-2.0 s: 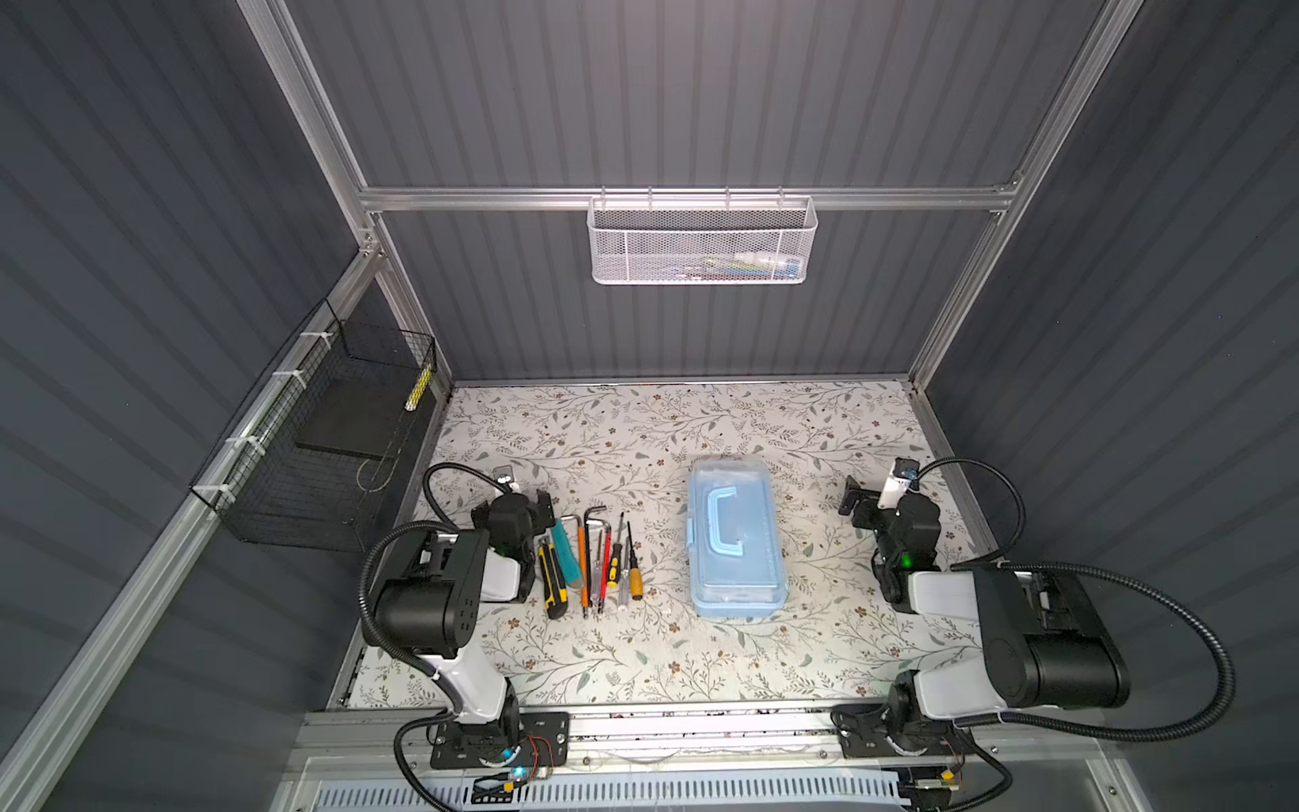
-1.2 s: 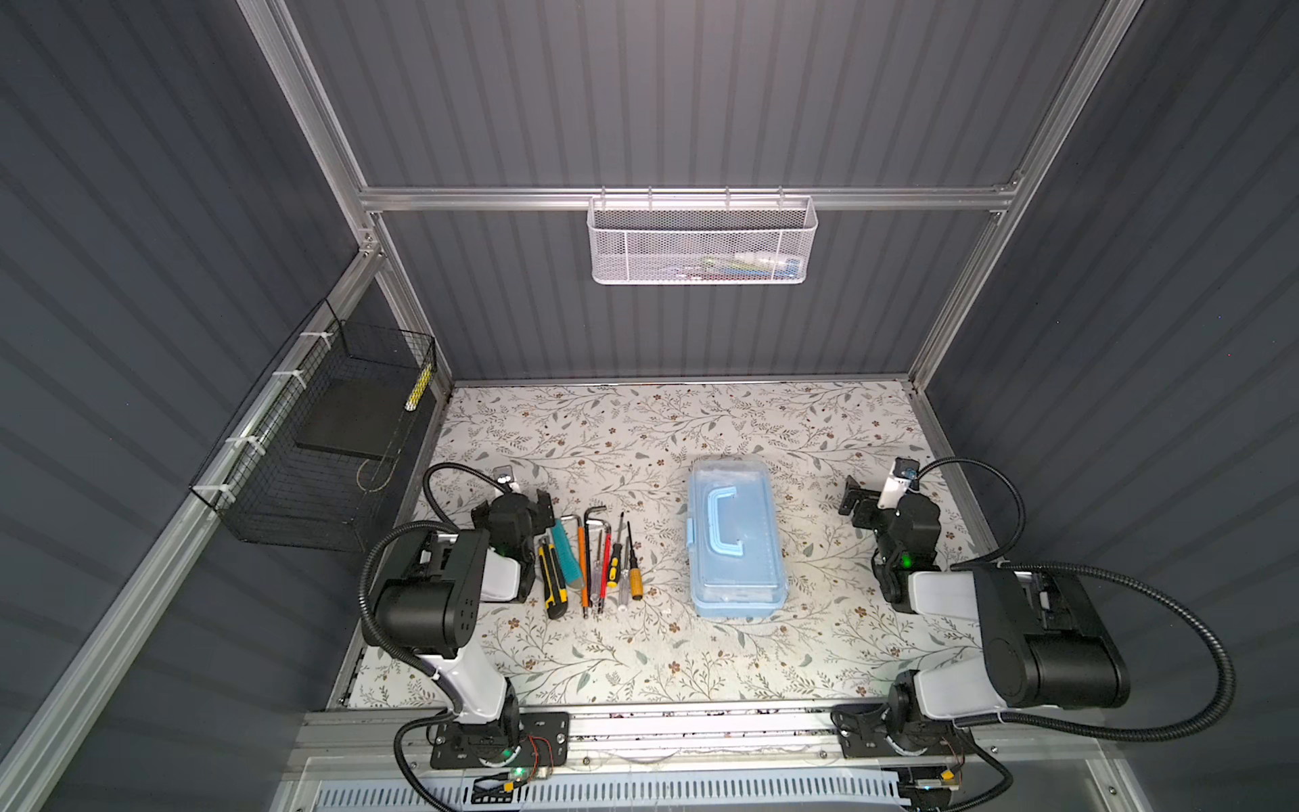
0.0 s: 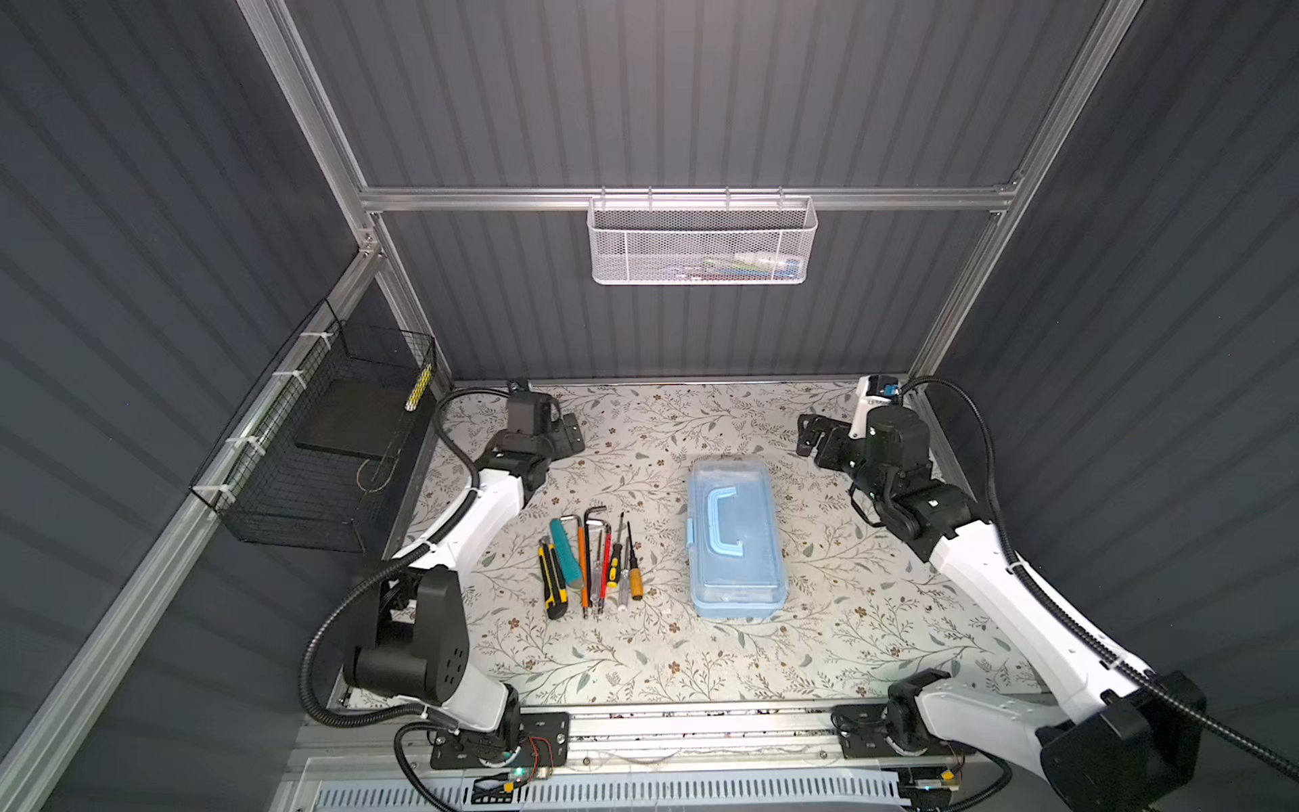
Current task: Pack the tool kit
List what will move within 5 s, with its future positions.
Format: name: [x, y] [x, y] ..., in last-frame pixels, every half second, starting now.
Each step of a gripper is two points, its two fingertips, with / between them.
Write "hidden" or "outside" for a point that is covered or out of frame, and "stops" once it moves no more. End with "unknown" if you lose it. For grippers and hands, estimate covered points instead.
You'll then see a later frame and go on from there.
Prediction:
robot's left gripper: [523, 440]/[571, 426] [559, 453]/[611, 454] [605, 466]/[645, 466] [632, 482]/[666, 476] [649, 519]/[682, 515] [656, 525]/[689, 520] [653, 521]/[687, 517] [651, 516]/[681, 508] [669, 510]/[690, 498] [689, 517]/[702, 504] [707, 520]/[712, 506]
robot's right gripper: [801, 417]/[851, 426] [746, 447]/[795, 450] [728, 462]/[755, 464] [707, 496]/[726, 499] [699, 516]/[717, 521] [691, 511]/[704, 518] [696, 511]/[700, 513] [711, 507]/[714, 510] [733, 502]/[734, 505] stops

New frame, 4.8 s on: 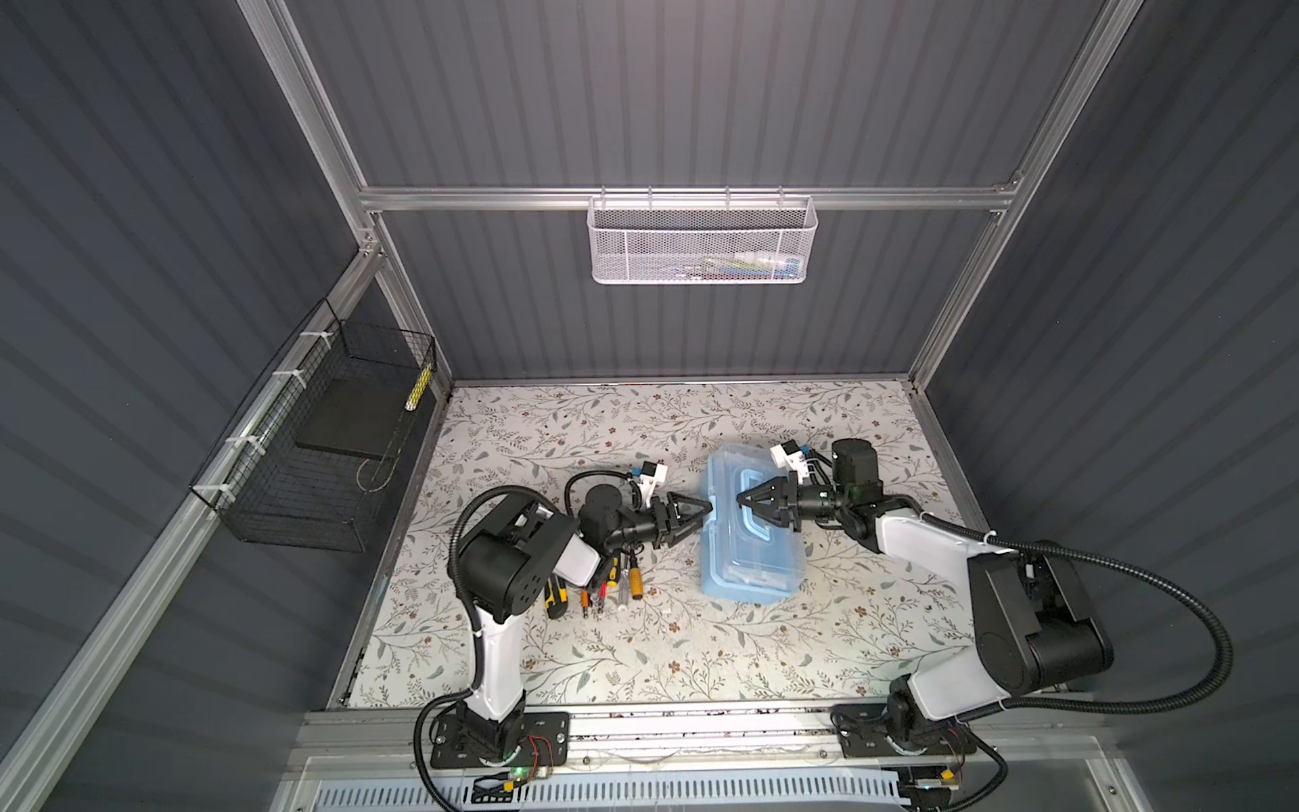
robot's left gripper: [706, 522]/[713, 509] [705, 517]/[710, 501] [704, 521]/[710, 504] [703, 497]/[702, 490] [665, 493]/[682, 482] [660, 498]/[682, 487] [677, 474]/[699, 465] [701, 476]/[720, 464] [710, 465]/[729, 452] [750, 441]/[772, 432] [762, 436]/[788, 427]
robot's right gripper: [739, 499]/[740, 502] [740, 497]/[741, 499] [741, 497]/[742, 499] [749, 493]/[750, 495] [715, 500]/[719, 501] [726, 495]/[729, 497] [720, 486]/[720, 489] [720, 490]/[721, 495] [746, 478]/[758, 487] [810, 477]/[830, 489] [825, 482]/[849, 496]

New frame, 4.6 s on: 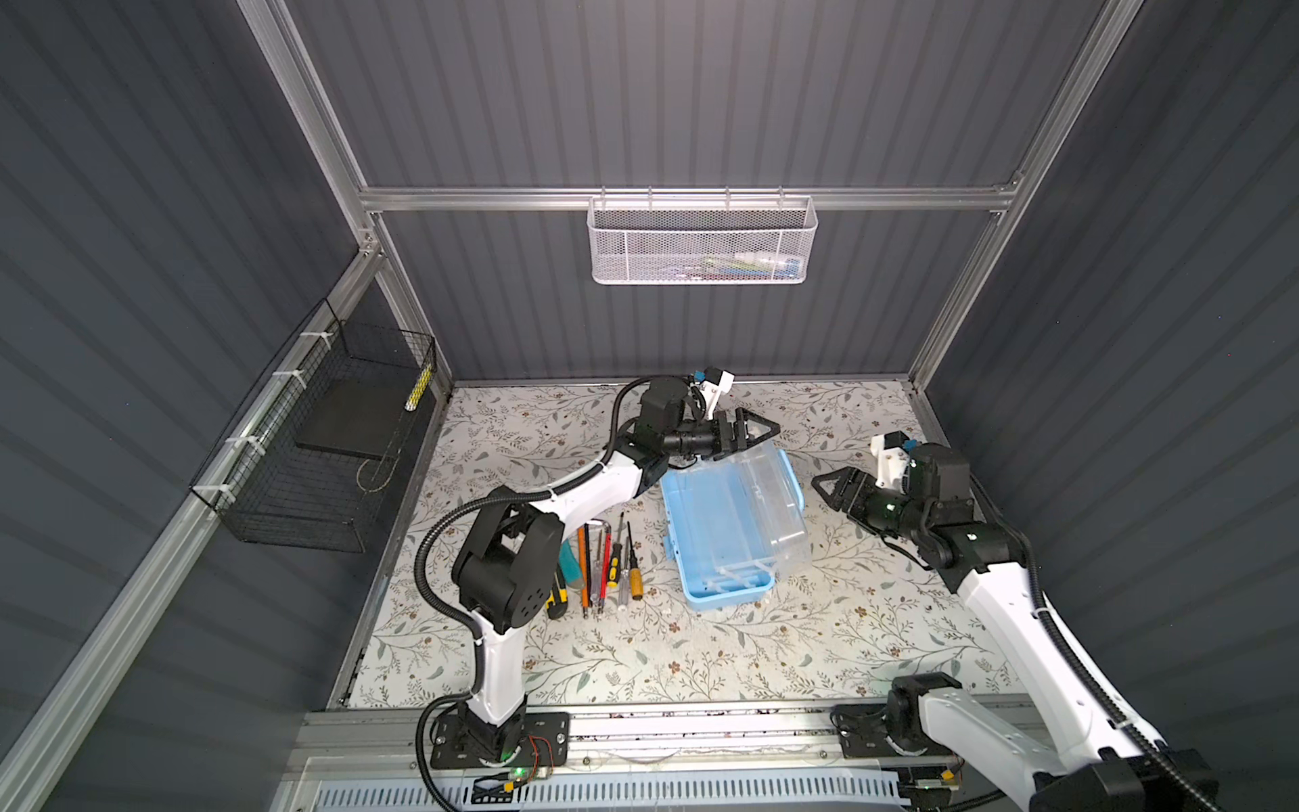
robot's left gripper: [754, 437]/[777, 428] [758, 438]/[786, 430] [714, 420]/[752, 419] [623, 483]/[672, 481] [556, 526]/[610, 515] [537, 576]/[575, 563] [535, 586]/[566, 573] [539, 584]/[567, 572] [538, 584]/[566, 572] [536, 584]/[564, 572] [537, 591]/[562, 582]
robot's right gripper: [814, 479]/[835, 492] [825, 481]/[851, 496] [826, 467]/[853, 481] [782, 479]/[813, 484] [758, 485]/[789, 488] [755, 488]/[786, 491] [752, 491]/[782, 495] [752, 493]/[781, 497] stops

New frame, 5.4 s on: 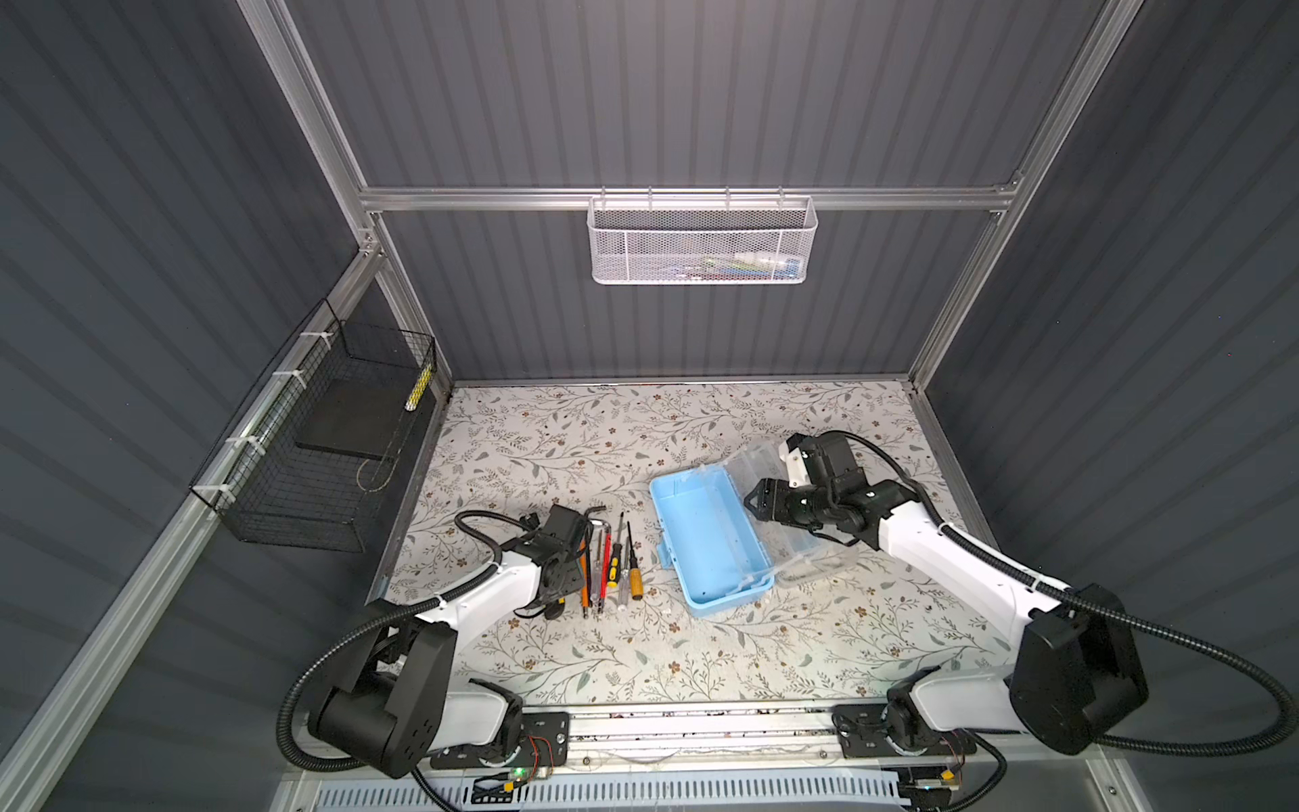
black and yellow utility knife: [552, 579] [554, 577] [570, 564] [595, 544] [674, 508] [736, 503] [753, 509] [759, 512] stops
robot's left gripper: [540, 589]/[563, 580] [542, 587]/[562, 580] [545, 578]/[564, 570] [563, 564]/[581, 556] [670, 501]/[687, 496] [743, 507]/[759, 503] [742, 516]/[760, 509] [744, 514]/[773, 501] [715, 489]/[755, 483] [575, 523]/[617, 513] [547, 558]/[579, 546]
robot's right gripper: [745, 498]/[774, 502] [745, 497]/[772, 502] [742, 495]/[769, 500] [741, 491]/[767, 498] [784, 471]/[809, 480] [802, 482]/[828, 492] [808, 493]/[835, 503] [810, 495]/[837, 504] [804, 494]/[829, 502] [760, 485]/[789, 488] [742, 492]/[770, 495]

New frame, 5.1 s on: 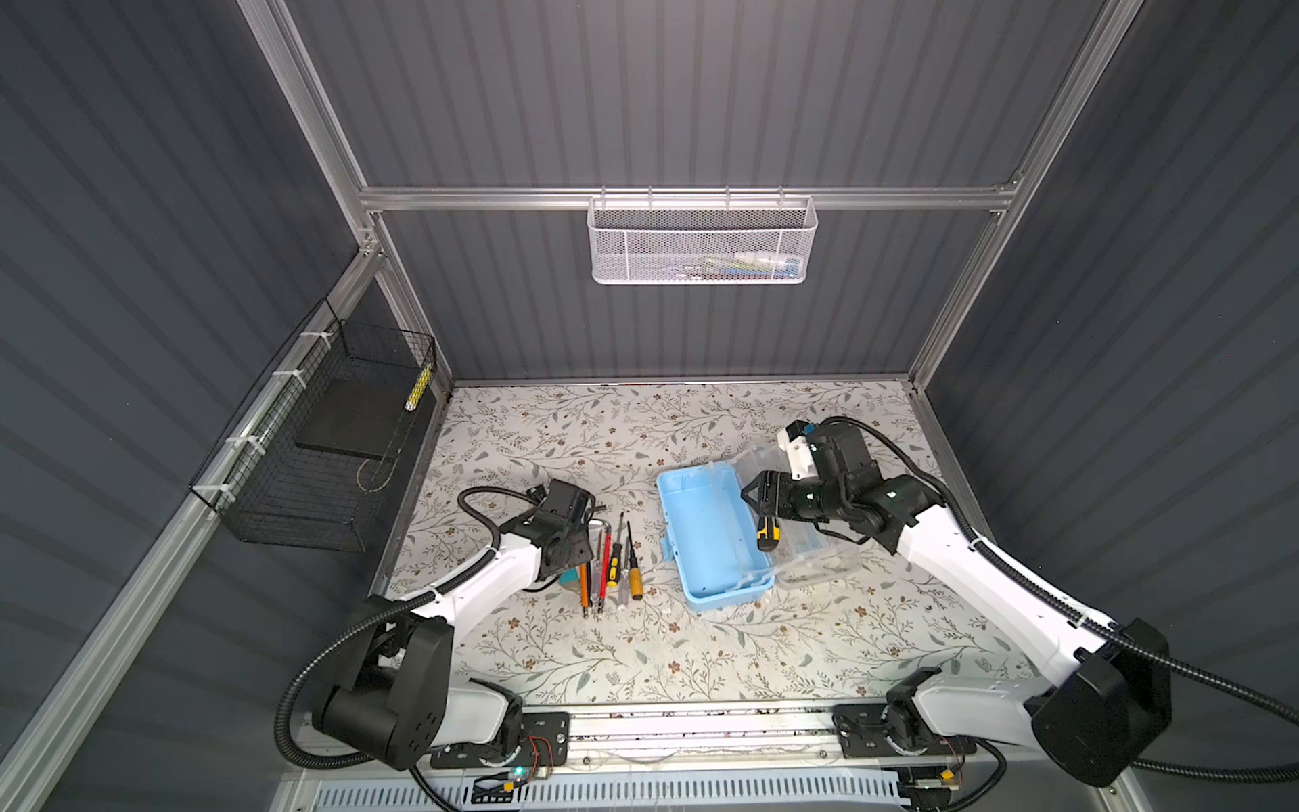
teal utility knife: [566, 552] [566, 552] [566, 552] [566, 552] [566, 552] [567, 540] [643, 493] [724, 480] [751, 505] stops
robot's left gripper: [548, 560]/[578, 547] [550, 562]/[573, 551] [551, 563]/[571, 555] [554, 561]/[571, 554] [555, 560]/[569, 555] [553, 556]/[567, 551] [624, 493]/[637, 488] [733, 481]/[747, 478] [748, 506]/[761, 503] [739, 511]/[755, 508] [730, 507]/[761, 503]
robot's right gripper: [742, 491]/[769, 494] [741, 490]/[768, 493] [742, 491]/[769, 494] [743, 494]/[771, 497] [747, 492]/[773, 496] [747, 492]/[773, 496] [754, 485]/[780, 491] [791, 469]/[816, 477] [799, 483]/[825, 491] stops

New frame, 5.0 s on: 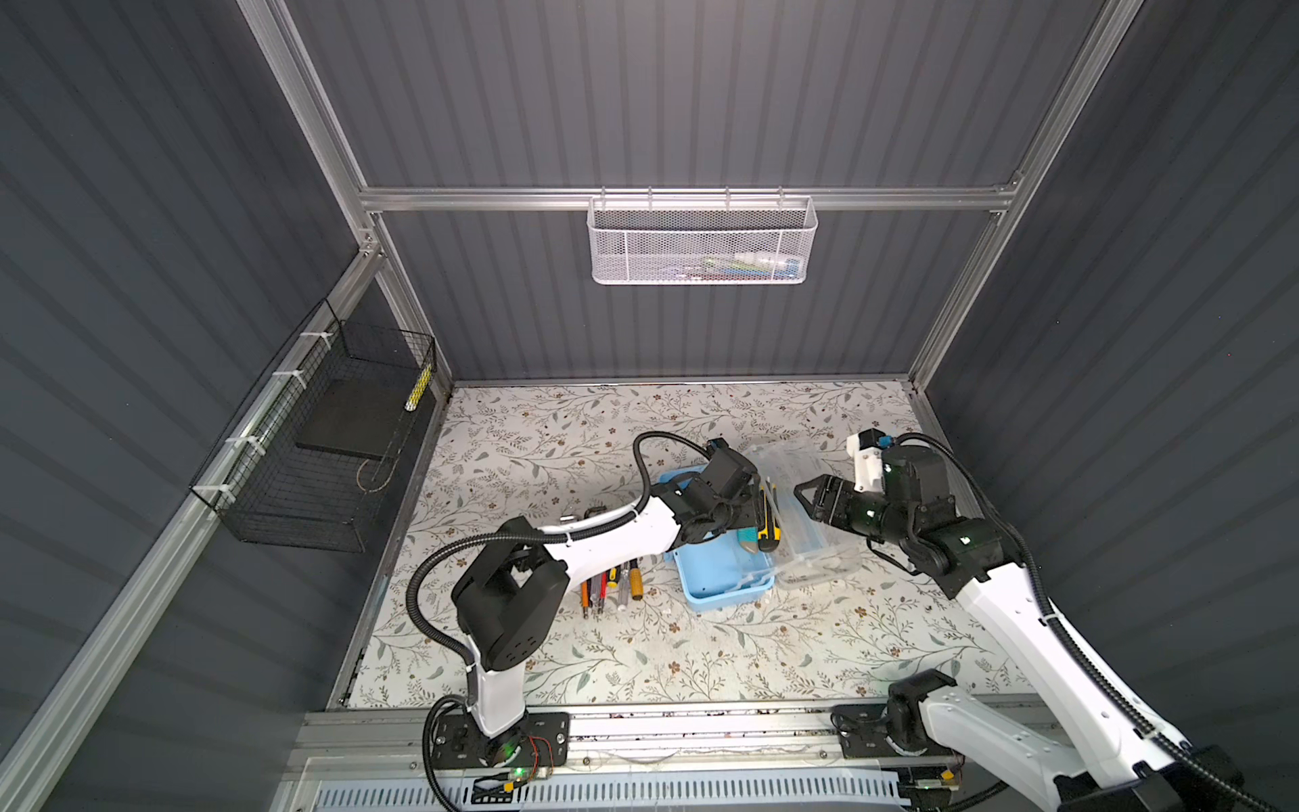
orange-handled hex key: [582, 564] [582, 564] [582, 564] [582, 564] [582, 564] [582, 564] [583, 560] [609, 535] [700, 524] [708, 532] [704, 549]
robot's left gripper: [730, 507]/[761, 503] [661, 477]/[693, 478] [563, 535]/[582, 531] [571, 544]/[584, 541] [574, 551]/[584, 548] [578, 548]/[583, 547] [580, 549]/[584, 548] [590, 510]/[595, 508] [696, 497]/[699, 496] [706, 504]/[710, 503] [701, 526]/[705, 525]
robot's right gripper: [796, 488]/[822, 496] [769, 478]/[797, 478] [716, 509]/[738, 508] [704, 513]/[726, 513] [703, 514]/[724, 514] [701, 517]/[722, 518] [700, 517]/[721, 518] [712, 508]/[732, 510] [734, 497]/[754, 500] [749, 506]/[770, 510] [747, 510]/[769, 513]

